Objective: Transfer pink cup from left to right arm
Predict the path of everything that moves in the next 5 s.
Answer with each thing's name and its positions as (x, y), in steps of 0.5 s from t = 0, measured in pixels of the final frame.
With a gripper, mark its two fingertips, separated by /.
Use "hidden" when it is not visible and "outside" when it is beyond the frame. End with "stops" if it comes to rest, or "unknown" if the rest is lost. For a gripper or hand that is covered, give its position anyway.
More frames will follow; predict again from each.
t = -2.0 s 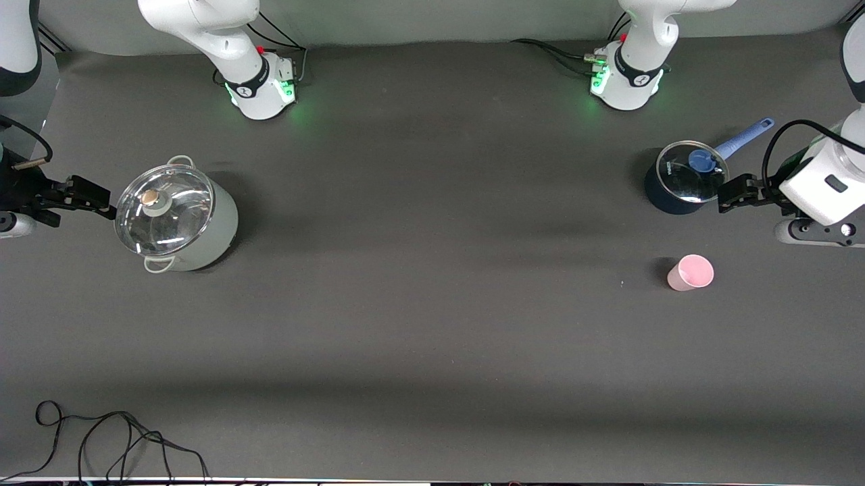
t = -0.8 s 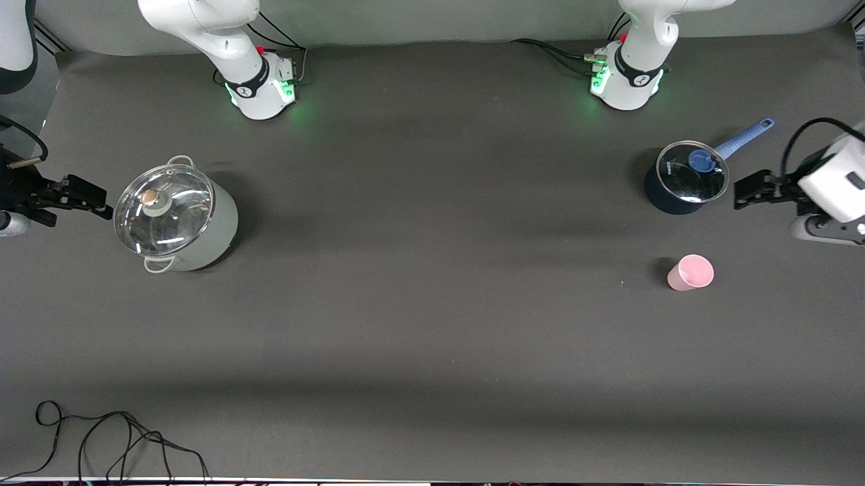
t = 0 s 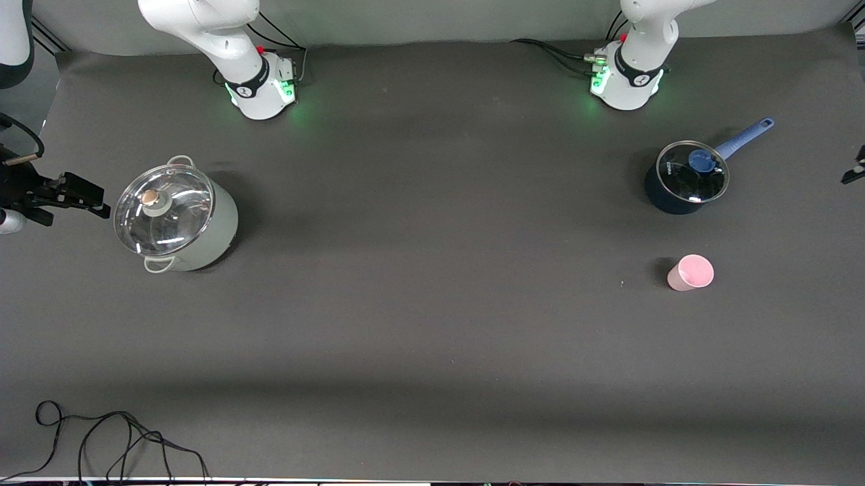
pink cup: (691, 273) (691, 273) (691, 273) (691, 273) (690, 273) (688, 273) (686, 274) (680, 277) (676, 277) (672, 278) (662, 281)
robot's left gripper: (847, 181)/outside outside (848, 207)/outside (791, 236)/(806, 274) (745, 251)/(759, 287) (717, 261)/(729, 297) (697, 269)/(710, 304) (685, 270)/(696, 304) (667, 263)/(676, 297) (657, 265)/(663, 296) (648, 272)/(651, 296)

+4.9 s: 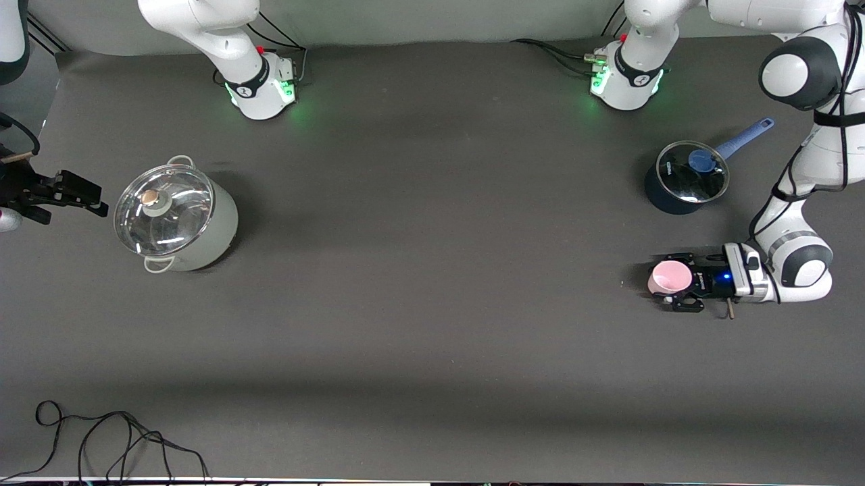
pink cup: (669, 278) (636, 291) (604, 303) (556, 323) (506, 336) (451, 318) (395, 294) (344, 272) (333, 262) stops
robot's left gripper: (650, 270)/(654, 294) (630, 278)/(633, 301) (584, 296)/(587, 320) (531, 319)/(537, 347) (486, 333)/(495, 364) (421, 324)/(434, 355) (355, 296)/(373, 328) (322, 268)/(340, 300) (312, 260)/(330, 292) stops
robot's right gripper: (52, 219)/(104, 212) (52, 213)/(103, 212) (49, 186)/(83, 211) (55, 174)/(83, 204) (54, 174)/(82, 204) (64, 174)/(93, 202) (80, 177)/(112, 204) (123, 187)/(156, 215) (183, 179)/(217, 207) (240, 177)/(282, 201) (263, 208)/(306, 232)

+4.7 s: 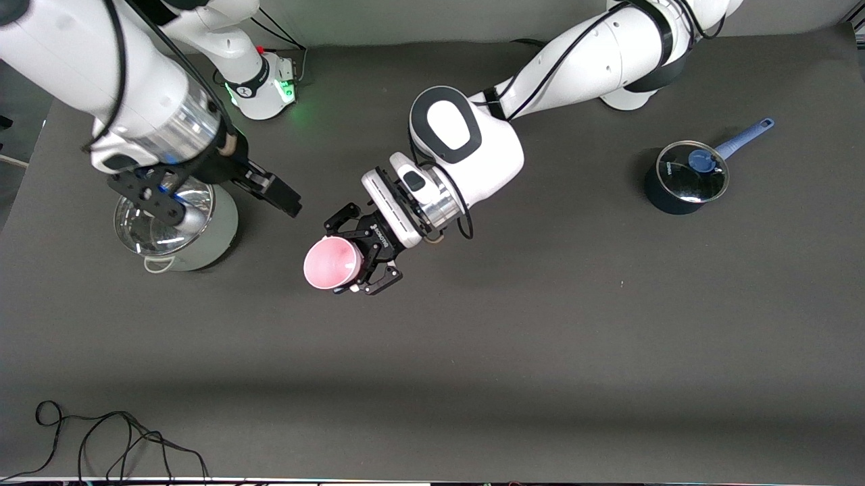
pink cup: (333, 263) (333, 263) (333, 263) (331, 262) (329, 260) (328, 260) (328, 262) (307, 288) (199, 319) (105, 323) (98, 320)
robot's left gripper: (312, 262)/(332, 293) (312, 262)/(332, 293) (312, 262)/(331, 293) (312, 261)/(331, 293) (311, 260)/(330, 291) (309, 257)/(328, 289) (310, 258)/(333, 294) (336, 270)/(365, 317) (421, 296)/(433, 344) (535, 271)/(534, 316) (632, 259)/(640, 307)
robot's right gripper: (254, 188)/(296, 212) (262, 224)/(303, 248) (279, 235)/(320, 259) (291, 235)/(331, 256) (304, 246)/(320, 254) (311, 250)/(313, 252) (308, 254)/(310, 256) (285, 279)/(287, 281) (180, 318)/(182, 319) (66, 321)/(69, 321) (79, 332)/(81, 332)

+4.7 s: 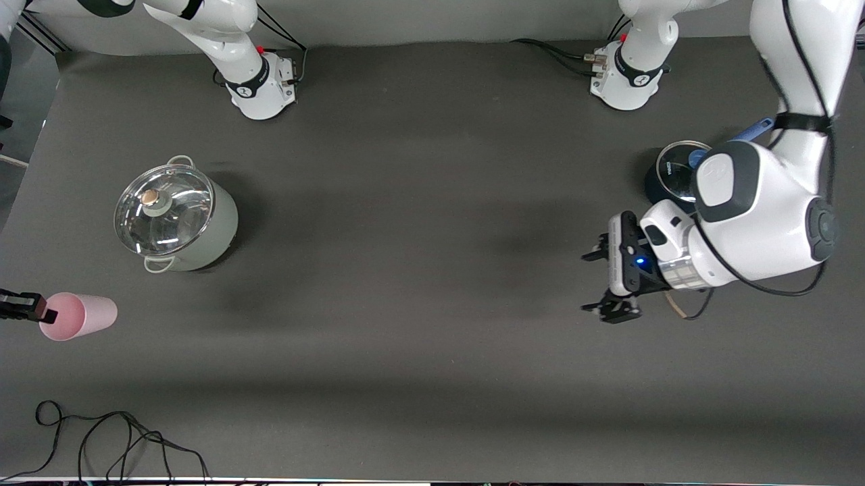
pink cup: (77, 316) (118, 324) (158, 333) (188, 338) stops
robot's left gripper: (585, 261)/(585, 307) (676, 263)/(696, 310) (701, 245)/(738, 282) (737, 207)/(788, 235) (736, 174)/(792, 194) (702, 164)/(763, 167) (724, 178)/(787, 177) (710, 192)/(769, 197) (705, 201)/(762, 207) stops
robot's right gripper: (52, 319)/(54, 319) (128, 346)/(130, 346) (165, 345)/(167, 345) (172, 344)/(174, 344) (158, 345)/(185, 339) (128, 327)/(166, 317) (44, 269)/(90, 258) (41, 231)/(88, 221) (79, 223)/(127, 216) (63, 232)/(112, 232) (63, 232)/(113, 232)

